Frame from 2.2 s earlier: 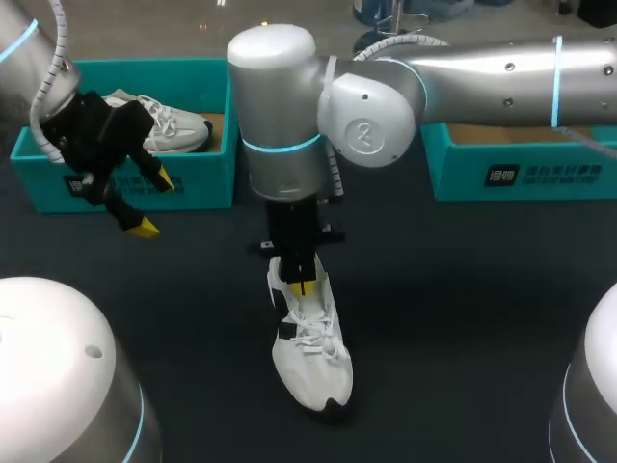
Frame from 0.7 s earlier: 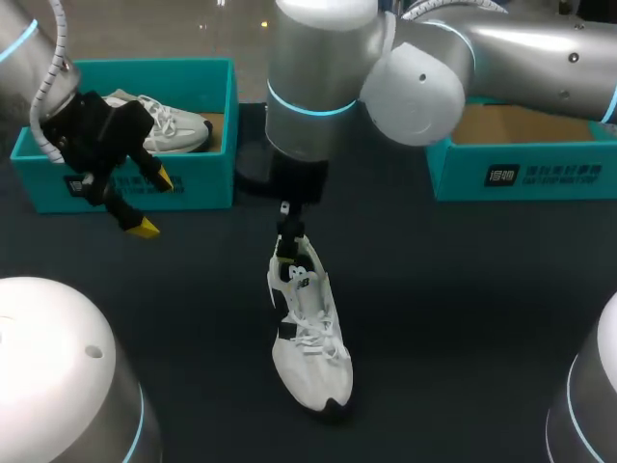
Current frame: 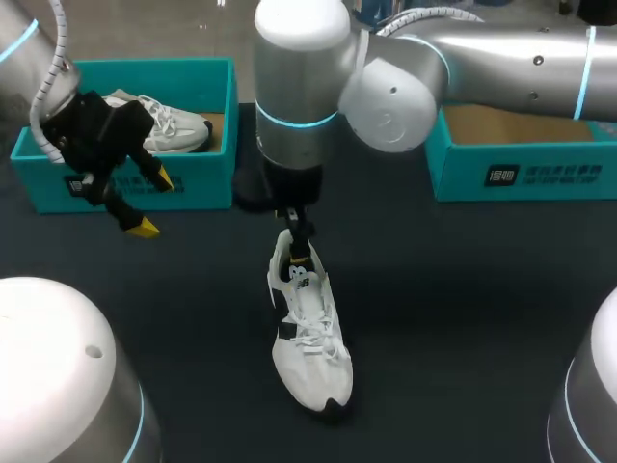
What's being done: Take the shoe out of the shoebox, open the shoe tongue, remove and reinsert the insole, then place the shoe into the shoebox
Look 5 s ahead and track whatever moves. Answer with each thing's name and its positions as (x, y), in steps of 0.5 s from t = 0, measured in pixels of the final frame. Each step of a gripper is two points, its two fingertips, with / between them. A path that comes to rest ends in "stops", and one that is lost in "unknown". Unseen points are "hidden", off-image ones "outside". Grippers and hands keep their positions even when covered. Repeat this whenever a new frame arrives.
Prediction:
white sneaker: (309, 331) (309, 331) (309, 331) (311, 334) (322, 304) (340, 242) (339, 200) (380, 172) (456, 129) (510, 105) (549, 93)
robot's right gripper: (296, 260)/(282, 219) (301, 258)/(292, 218) (298, 257)/(289, 220) (292, 255)/(288, 238) (287, 243)/(286, 239) (319, 154)/(318, 150) (310, 105)/(308, 100) (324, 99)/(323, 95) (440, 44)/(440, 40) (558, 21)/(559, 18) (565, 18)/(566, 14)

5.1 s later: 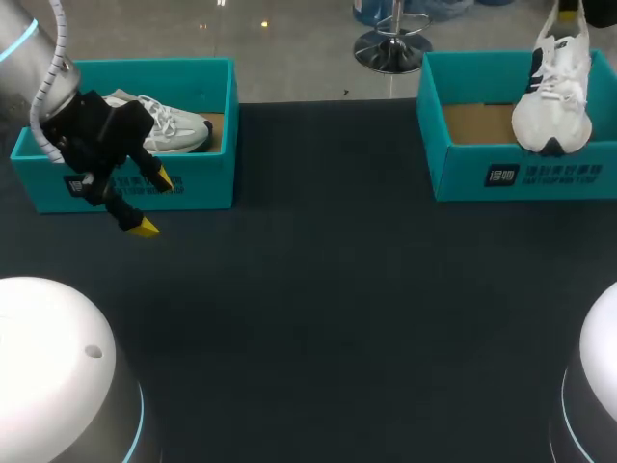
white sneaker: (557, 91) (533, 84) (512, 71) (522, 75) (532, 83) (541, 95) (542, 102) (537, 114) (532, 126) (530, 135) (529, 138)
robot's right gripper: (567, 20)/(568, 16) (580, 33)/(582, 30) (575, 45)/(579, 44) (591, 51)/(596, 50) (608, 65)/(613, 64) (615, 80)/outside outside (607, 107)/(612, 106) (600, 122)/(604, 122) (594, 137)/(599, 136) (590, 123)/outside

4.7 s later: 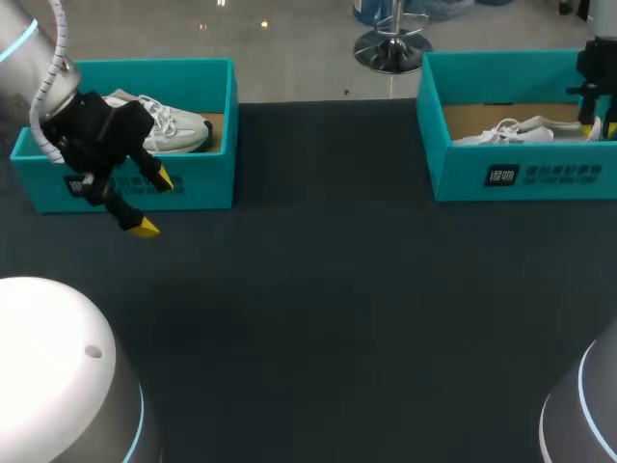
robot's left gripper: (165, 192)/(153, 232) (165, 192)/(153, 232) (165, 192)/(153, 232) (150, 159)/(140, 201) (105, 129)/(80, 171) (90, 106)/(57, 140) (94, 104)/(56, 135) (65, 108)/(17, 126) (59, 115)/(11, 114) (60, 109)/(24, 90) (72, 95)/(30, 87)
robot's right gripper: (589, 139)/(603, 137) (587, 104)/outside (559, 77)/(608, 68) (553, 86)/(603, 76) stops

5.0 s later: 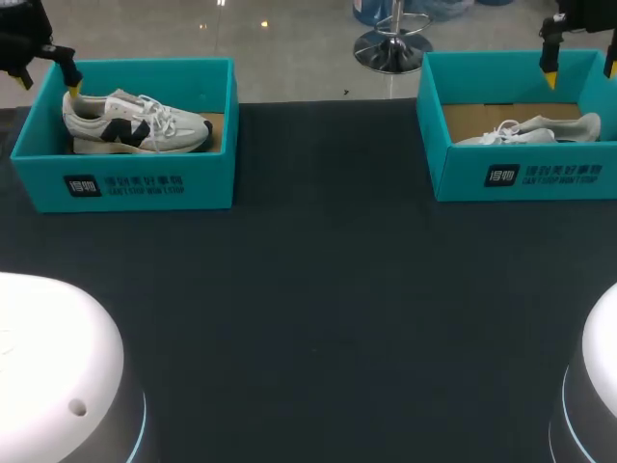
white sneaker: (134, 126) (134, 126) (134, 126) (134, 126) (135, 126) (136, 127) (132, 105) (114, 65) (98, 43) (113, 58) (183, 123)
robot's left gripper: (72, 95)/(30, 87) (84, 100)/(41, 98) (92, 98)/(51, 97) (96, 107)/(55, 104) (98, 115)/(61, 112) (77, 111)/(70, 110) (69, 97)/(65, 97) (36, 37)/(31, 36) (16, 11)/(10, 10) (24, 18)/(19, 18) (73, 49)/(67, 49)

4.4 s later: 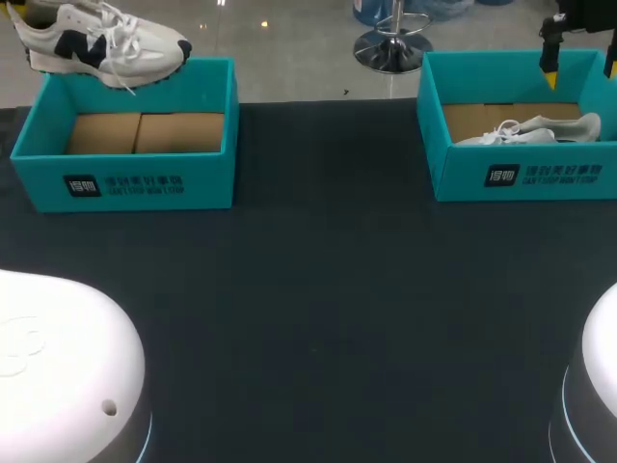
white sneaker: (99, 45) (169, 110) (238, 175) (297, 230) (313, 249) (329, 267) (336, 282) (337, 292) stops
robot's left gripper: (18, 15)/(12, 14) (58, 34)/(52, 35) (143, 137)/(137, 137) (207, 222)/(200, 222) (218, 225)/(212, 225) (242, 252)/(236, 252) (258, 271)/(253, 271) (261, 278)/(254, 278) (264, 257)/(218, 262) (182, 245)/(126, 261) (147, 243)/(92, 270)

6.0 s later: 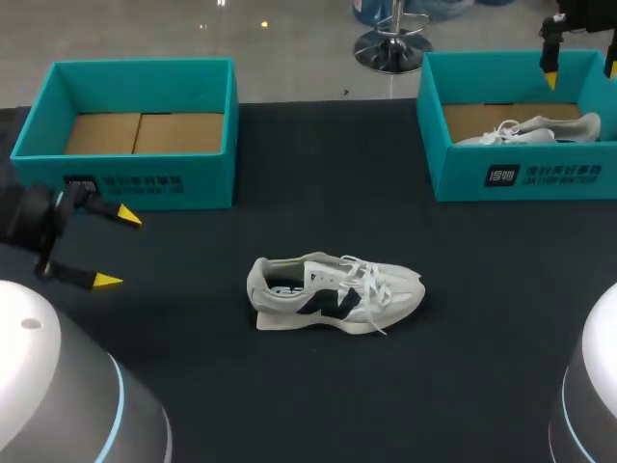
robot's left gripper: (138, 229)/(121, 280) (160, 262)/(143, 313) (207, 272)/(193, 316) (229, 279)/(221, 321) (250, 283)/(244, 324) (263, 280)/(257, 321) (268, 284)/(264, 321) stops
robot's right gripper: (553, 87)/(604, 77) (553, 87)/(604, 77) (553, 87)/(604, 77) (553, 87)/(604, 77) (553, 87)/(604, 77) (553, 87)/(604, 77) (553, 87)/(604, 77) (553, 87)/(604, 77) (487, 133)/(541, 126) (435, 171)/(490, 162) (427, 172)/(482, 162)

